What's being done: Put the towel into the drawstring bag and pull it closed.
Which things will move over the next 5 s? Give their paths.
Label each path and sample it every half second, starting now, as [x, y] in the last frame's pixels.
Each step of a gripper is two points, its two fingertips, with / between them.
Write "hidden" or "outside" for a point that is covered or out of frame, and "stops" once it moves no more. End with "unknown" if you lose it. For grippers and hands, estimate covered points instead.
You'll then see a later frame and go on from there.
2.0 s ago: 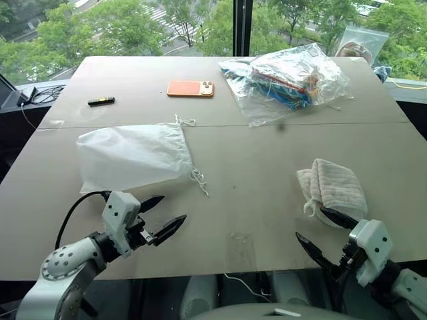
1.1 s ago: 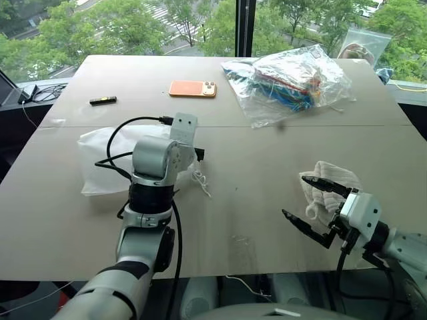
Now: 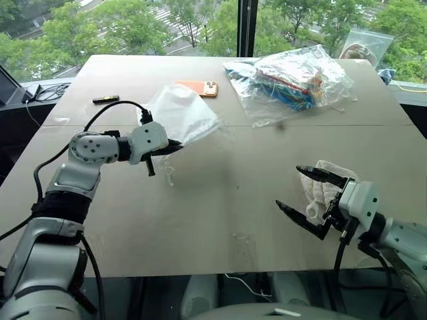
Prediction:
white drawstring bag: [177, 119] [177, 125] [176, 124] [176, 121] [183, 123] [191, 126] [204, 130] [208, 137] stops
left gripper: [182, 143]/[183, 147] [171, 135]/[183, 155] [177, 141]/[189, 161] [173, 135]/[185, 155] [187, 135]/[196, 148] [203, 136]/[206, 141] [213, 135]/[214, 137] [223, 148]/[223, 150] stops
right gripper: [296, 167]/[276, 201] [293, 177]/[272, 209] [292, 177]/[270, 209] [291, 175]/[270, 207] [295, 176]/[273, 206] [300, 178]/[277, 205] [317, 177]/[292, 201] [340, 195]/[318, 220] [350, 189]/[322, 207] [356, 181]/[328, 187] [339, 186]/[319, 197]

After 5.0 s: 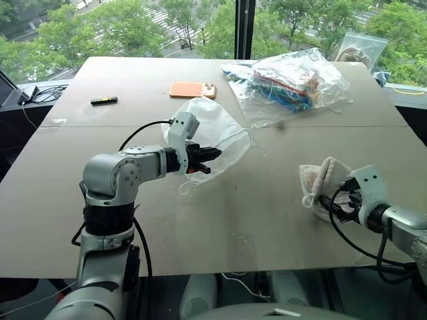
white drawstring bag: [207, 139] [207, 139] [207, 139] [207, 140] [207, 141] [208, 141] [209, 142] [209, 141] [204, 133] [190, 99] [204, 120]
beige ribbed towel: [331, 189] [320, 191] [304, 195] [307, 197] [307, 193] [297, 190] [286, 187] [263, 174] [237, 170] [227, 139] [234, 135]
left gripper: [222, 151]/[222, 153] [222, 150]/[223, 152] [223, 150]/[224, 152] [225, 152]/[225, 154] [223, 154]/[223, 156] [225, 152]/[225, 154] [227, 150]/[228, 152] [232, 147]/[232, 149] [233, 147]/[234, 149] [230, 155]/[231, 157] [238, 137]/[238, 140]
right gripper: [339, 186]/[319, 197] [329, 189]/[315, 199] [316, 189]/[298, 207] [329, 198]/[310, 207] [342, 180]/[317, 195] [328, 183]/[309, 192] [303, 186]/[292, 190] [269, 180]/[266, 181] [248, 175]/[245, 177] [235, 151]/[232, 153] [235, 137]/[233, 139]

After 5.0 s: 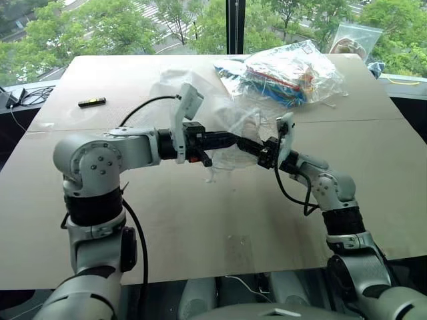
white drawstring bag: [204, 120] [193, 132] [217, 145] [223, 135] [223, 133] [223, 132] [223, 133] [226, 133] [228, 133] stops
beige ribbed towel: [234, 135] [219, 148] [228, 159] [228, 151] [228, 150] [229, 149] stops
left gripper: [238, 137]/[238, 140] [242, 157]/[242, 160] [240, 135]/[244, 139] [245, 135]/[249, 140] [241, 134]/[246, 140] [244, 135]/[248, 140] [244, 136]/[248, 141] [239, 132]/[243, 137] [196, 147]/[209, 154] [192, 167]/[201, 169] [198, 165]/[203, 168]
right gripper: [235, 137]/[233, 139] [223, 155]/[222, 159] [265, 156]/[246, 174] [268, 146]/[264, 147] [274, 151]/[270, 152] [272, 154]/[268, 155] [270, 147]/[268, 149] [292, 141]/[290, 142] [285, 140]/[283, 141] [283, 143]/[281, 145] [285, 146]/[283, 148]

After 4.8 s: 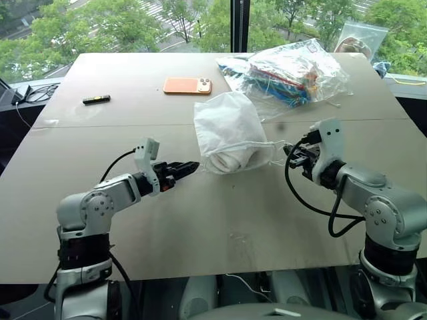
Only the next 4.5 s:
white drawstring bag: [231, 133] [231, 133] [230, 133] [230, 133] [240, 122] [253, 88] [261, 82] [269, 75] [270, 119] [269, 145]
beige ribbed towel: [232, 147] [232, 147] [230, 148] [230, 148] [237, 132] hidden hidden hidden hidden hidden
left gripper: [199, 163]/[199, 165] [197, 167]/[209, 173] [198, 166]/[211, 173] [199, 166]/[213, 176] [175, 133]/[178, 135] [131, 64]/[134, 65] [136, 47]/[140, 48] [141, 29]/[146, 31] [164, 95]/[171, 98] [187, 158]/[202, 170]
right gripper: [285, 145]/[283, 147] [286, 146]/[284, 148] [288, 146]/[286, 148] [290, 147]/[288, 149] [312, 131]/[310, 132] [384, 75]/[382, 78] outside outside [387, 115]/[379, 121] [354, 187]/[332, 204]

